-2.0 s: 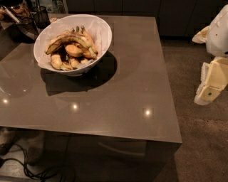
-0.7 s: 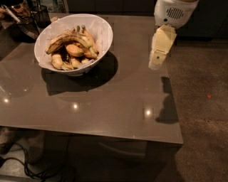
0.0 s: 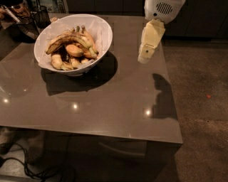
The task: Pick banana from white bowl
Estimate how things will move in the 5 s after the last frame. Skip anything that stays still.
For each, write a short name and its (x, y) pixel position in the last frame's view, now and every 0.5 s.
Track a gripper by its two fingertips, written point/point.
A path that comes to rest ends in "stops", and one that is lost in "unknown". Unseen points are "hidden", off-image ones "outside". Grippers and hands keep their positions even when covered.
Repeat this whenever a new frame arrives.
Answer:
robot gripper with yellow fingers: (142, 61)/(150, 18) (123, 55)/(129, 13) (102, 53)/(108, 12) (96, 53)/(103, 13) (83, 55)/(90, 14) (71, 53)/(81, 14) (64, 48)/(78, 14) (67, 47)/(85, 15) (71, 47)/(91, 19) (73, 48)/(92, 24) (75, 48)/(91, 28)

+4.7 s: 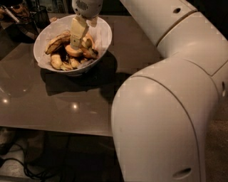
brown-spotted banana: (71, 42) (71, 42) (71, 42) (71, 42) (71, 42) (71, 42) (70, 42) (73, 42) (74, 43) (73, 35) (72, 31)
robot gripper with yellow fingers: (74, 48)/(92, 26) (75, 48)/(91, 29) (76, 48)/(90, 32) (77, 47)/(88, 34) (79, 45)/(84, 37) (79, 45)/(84, 37) (78, 45)/(83, 37) (78, 40)/(83, 33) (76, 38)/(81, 32) (73, 29)/(78, 22) (70, 24)/(75, 18)

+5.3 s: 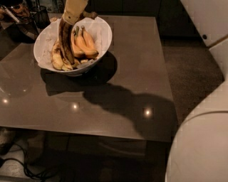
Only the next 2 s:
brown-spotted banana: (71, 30) (68, 28) (72, 36) (72, 39) (78, 49)
robot gripper with yellow fingers: (68, 23)/(73, 17) (65, 21)/(70, 15) (68, 28)/(73, 21) (69, 31)/(74, 24) (76, 40)/(81, 33)

